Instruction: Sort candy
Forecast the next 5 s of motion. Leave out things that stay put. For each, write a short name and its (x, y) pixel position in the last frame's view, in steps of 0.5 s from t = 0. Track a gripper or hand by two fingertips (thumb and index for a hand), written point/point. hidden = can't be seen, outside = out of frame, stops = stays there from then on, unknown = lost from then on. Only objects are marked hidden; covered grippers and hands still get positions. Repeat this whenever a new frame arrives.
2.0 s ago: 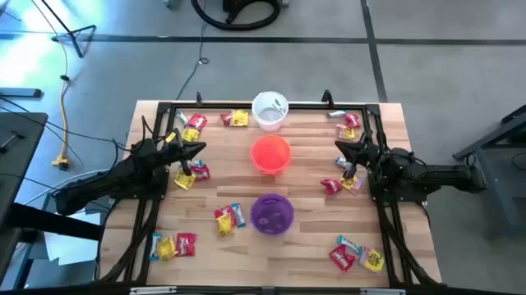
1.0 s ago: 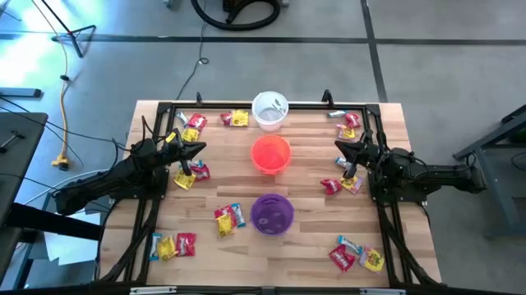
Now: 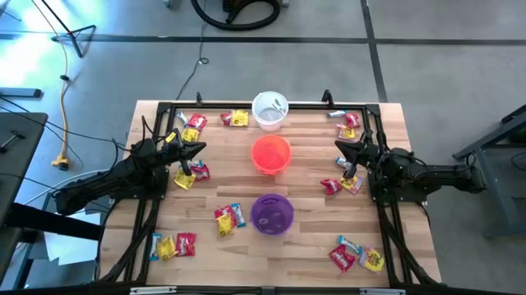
red candy packet: (352, 120) (352, 120) hidden hidden (352, 120) (352, 120) (352, 120) (349, 114) (326, 101) (282, 99) (270, 109)
robot's left gripper: (206, 144)/(206, 144) (202, 135)/(202, 135) (196, 127)/(196, 127) (200, 131)/(200, 131) stops
robot's right gripper: (335, 142)/(335, 142) (355, 121)/(355, 121) (339, 116)/(339, 116) (328, 120)/(328, 120) (340, 123)/(345, 123) (347, 117)/(353, 116) (343, 117)/(349, 116) (347, 116)/(348, 116) (325, 98)/(325, 98) (273, 90)/(273, 90) (266, 100)/(266, 100)

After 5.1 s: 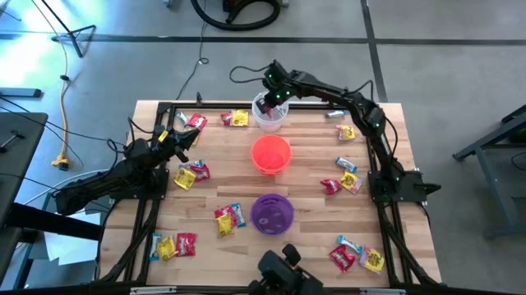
yellow candy packet: (191, 135) (191, 135) hidden hidden hidden hidden (209, 127) (238, 127) (261, 138) (266, 144) (269, 149)
robot's left gripper: (199, 131)/(199, 131) (201, 130)/(201, 130) (207, 135)/(207, 135) (192, 143)/(194, 145) (190, 138)/(198, 143) (193, 141)/(196, 143) (208, 136)/(208, 136) (238, 136)/(238, 136) (256, 143)/(256, 143) (260, 152)/(260, 152) (261, 155)/(261, 155)
robot's right gripper: (265, 104)/(265, 104) (262, 96)/(265, 94) (270, 96)/(270, 96) (294, 106)/(294, 106) (301, 102)/(301, 102) stops

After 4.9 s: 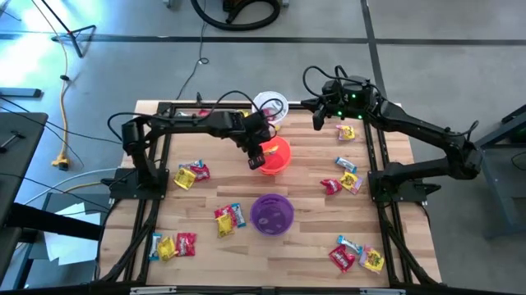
yellow candy packet: (270, 148) (267, 152) (265, 160) stops
robot's left gripper: (262, 154)/(262, 154) (259, 155)/(259, 155) (259, 150)/(260, 153) (245, 115)/(245, 115) (246, 119)/(246, 119) (247, 118)/(247, 118) (247, 120)/(247, 120) (250, 124)/(250, 124) (248, 123)/(248, 123) (239, 136)/(239, 136) (237, 146)/(237, 146)
robot's right gripper: (301, 103)/(301, 103) (301, 103)/(302, 103) (301, 103)/(301, 103) (301, 103)/(301, 103) (301, 103)/(301, 103) (301, 103)/(301, 103) (301, 106)/(301, 106) (311, 134)/(312, 134) (336, 171)/(336, 171) (339, 171)/(343, 167) (344, 171)/(350, 165)

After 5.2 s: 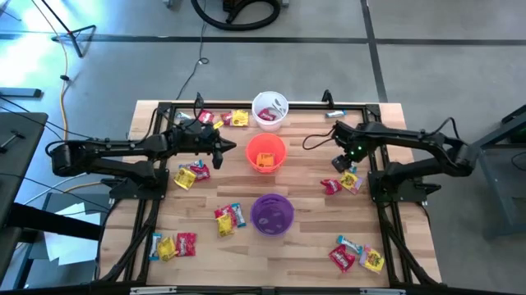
blue candy bar: (346, 165) (345, 167) (326, 152) (298, 175) hidden hidden hidden (267, 224) stops
robot's left gripper: (236, 145)/(236, 145) (236, 145)/(236, 145) (237, 146)/(237, 146) (236, 154)/(236, 154) (236, 154)/(236, 154) (235, 155)/(235, 155) (235, 155)/(235, 155) (234, 155)/(234, 155) (228, 144)/(228, 144) (222, 142)/(222, 142) (209, 153)/(209, 154)
robot's right gripper: (343, 166)/(351, 160) (342, 171)/(348, 168) (324, 156)/(325, 155) (294, 180)/(295, 180) (274, 209)/(275, 209) (264, 222)/(265, 221) (262, 223)/(269, 219) (265, 195)/(266, 194) (271, 164)/(271, 164) (271, 155)/(271, 155) (284, 148)/(284, 148)

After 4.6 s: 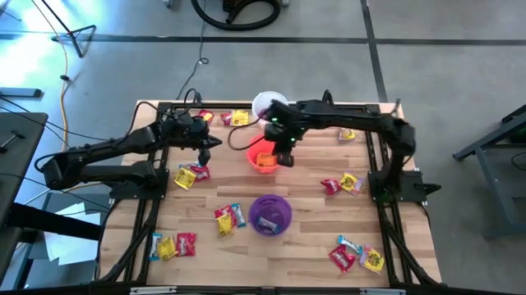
red candy packet: (200, 172) (200, 172) (200, 172) (200, 172) (200, 172) (211, 167) (236, 139) (253, 118) (263, 112) (267, 109) (272, 113)
robot's left gripper: (221, 142)/(221, 142) (210, 154)/(210, 155) (206, 162)/(209, 167) (199, 168)/(202, 174) (202, 171)/(202, 171) (212, 166)/(212, 166) (239, 133)/(239, 133) (263, 99)/(263, 99) (267, 104)/(267, 104) (267, 104)/(267, 105) (264, 99)/(266, 102)
robot's right gripper: (273, 154)/(273, 154) (286, 148)/(286, 148) (286, 148)/(286, 148) (286, 149)/(286, 149) (287, 155)/(287, 155) (285, 153)/(285, 153) (285, 153)/(285, 153) (285, 151)/(285, 151) stops

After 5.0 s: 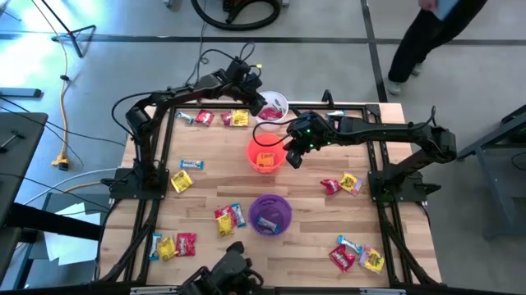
red candy packet: (331, 186) (331, 186) (331, 186) (331, 186) (331, 186) (331, 186) (331, 186) (331, 186) (331, 186) (315, 172) (289, 136)
hand: (421, 5)/(425, 10) (413, 9)/(417, 15) (434, 19)/(438, 25) (461, 28)/(465, 34) (462, 35)/(467, 41) (453, 42)/(458, 49) (464, 45)/(469, 51) (491, 37)/(496, 42) (502, 33)/(507, 39) outside outside
robot's left gripper: (264, 99)/(266, 102) (260, 103)/(260, 103) (242, 119)/(242, 119) (232, 129)/(232, 129) (229, 139)/(229, 139) (232, 147)/(232, 147) stops
robot's right gripper: (283, 148)/(283, 148) (283, 144)/(283, 144) (276, 148)/(276, 148) (297, 148)/(297, 148) (316, 154)/(316, 154) (331, 171)/(331, 171) (331, 178)/(331, 178) (329, 186)/(336, 181) (327, 186)/(334, 180) (320, 182)/(320, 182) (287, 130)/(287, 130)

